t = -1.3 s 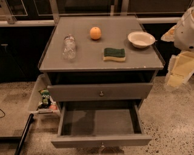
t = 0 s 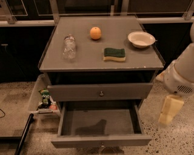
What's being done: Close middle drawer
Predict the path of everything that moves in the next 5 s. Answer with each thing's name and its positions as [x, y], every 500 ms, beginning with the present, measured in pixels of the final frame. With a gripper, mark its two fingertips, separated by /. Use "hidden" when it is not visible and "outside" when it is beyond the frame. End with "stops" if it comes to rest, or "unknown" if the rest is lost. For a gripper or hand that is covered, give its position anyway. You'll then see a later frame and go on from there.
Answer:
robot gripper: [156, 78]/[162, 125] [150, 97]/[154, 127] [144, 117]/[146, 130] [139, 130]/[140, 132] [138, 130]/[138, 133] [135, 130]/[136, 133] [133, 131]/[134, 134] [132, 133]/[132, 136] [129, 137]/[130, 139] [126, 141]/[127, 144] [125, 143]/[125, 145]

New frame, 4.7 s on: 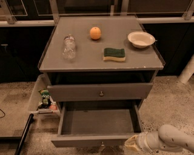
gray drawer with metal knob: [101, 125] [101, 125] [101, 125] [101, 123] [100, 119] [100, 115] [100, 112] [100, 110] stops
robot gripper: [125, 143]/[125, 145] [125, 143]/[125, 145] [125, 143]/[125, 146] [127, 137]/[127, 153] [126, 128]/[124, 150] [122, 120]/[120, 138] [120, 115]/[119, 123] [121, 111]/[120, 117] [122, 108]/[119, 125] [122, 107]/[120, 126] [126, 108]/[124, 131]

